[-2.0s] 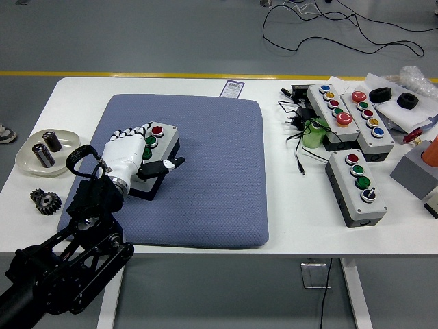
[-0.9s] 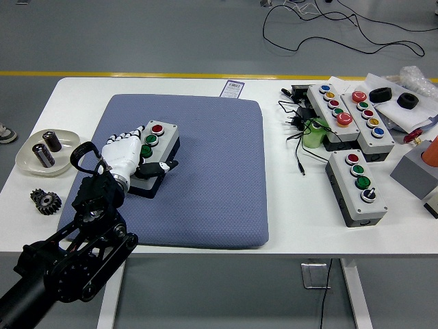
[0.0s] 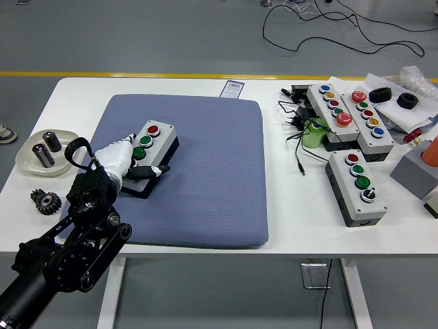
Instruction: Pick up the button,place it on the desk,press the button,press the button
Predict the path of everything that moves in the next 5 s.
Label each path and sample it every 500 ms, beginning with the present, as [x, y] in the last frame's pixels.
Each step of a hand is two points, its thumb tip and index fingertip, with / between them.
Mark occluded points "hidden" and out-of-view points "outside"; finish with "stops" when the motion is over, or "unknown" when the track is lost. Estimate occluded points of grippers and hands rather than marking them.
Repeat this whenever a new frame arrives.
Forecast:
grey push-button box: [149, 158] [150, 159] [144, 158] [141, 151] [153, 147] [171, 158] [175, 177] [166, 177] stops
white five-fingered robot hand: [169, 168]/[134, 136] [170, 171]/[136, 138] [164, 167]/[127, 140] [155, 161]/[119, 135] [163, 162]/[136, 128] [173, 179]/[166, 134] [170, 198]/[175, 152] [169, 193]/[172, 144] [182, 174]/[181, 115] [201, 172]/[191, 139] [203, 168]/[192, 162]

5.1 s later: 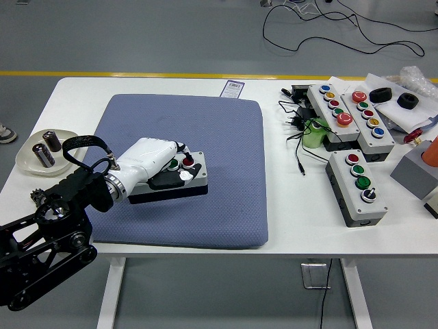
white five-fingered robot hand: [200, 165]/[191, 161] [199, 167]/[189, 162] [197, 174]/[188, 163] [184, 166]/[175, 157] [179, 167]/[169, 163] [181, 169]/[170, 164] [166, 101]/[157, 80] [119, 73]/[115, 63] [93, 69]/[96, 67] [91, 72]/[95, 72] [94, 78]/[97, 77]

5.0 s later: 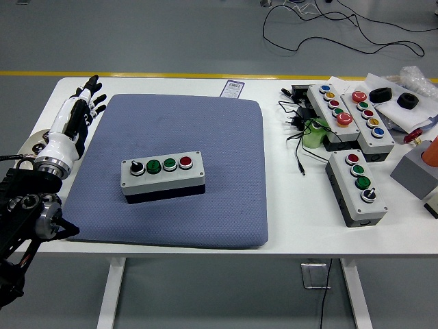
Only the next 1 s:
white five-fingered robot hand: [94, 78]/[97, 77] [90, 82]/[92, 80] [86, 82]/[87, 80]

